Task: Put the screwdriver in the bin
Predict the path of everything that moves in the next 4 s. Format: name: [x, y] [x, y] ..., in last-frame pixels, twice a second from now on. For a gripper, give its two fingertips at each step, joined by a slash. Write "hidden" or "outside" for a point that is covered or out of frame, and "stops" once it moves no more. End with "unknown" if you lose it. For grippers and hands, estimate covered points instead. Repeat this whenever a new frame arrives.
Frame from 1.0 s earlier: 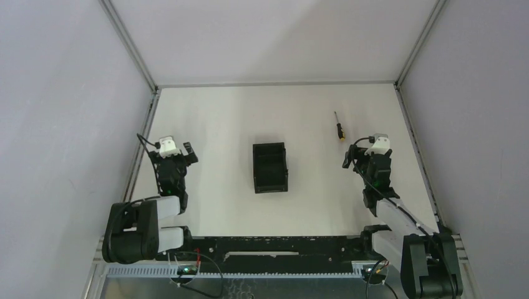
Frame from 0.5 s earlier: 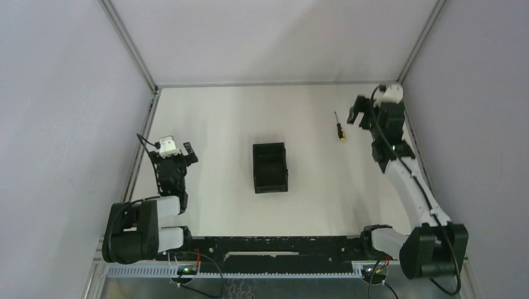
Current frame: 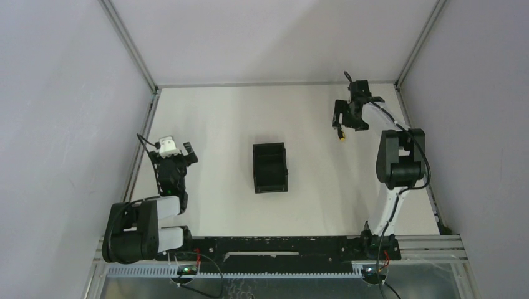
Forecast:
black and yellow screwdriver: [339, 127] [341, 126] [344, 118] [292, 130] [273, 155] [272, 164] [272, 171] stops
right gripper: [335, 126]/[358, 130] [339, 134]/[345, 134] [341, 125]/[347, 125] [292, 138]/[298, 136] [275, 162]/[281, 159] [271, 169]/[278, 166] [268, 169]/[280, 166] [286, 160]/[307, 159] [337, 146]/[360, 151]

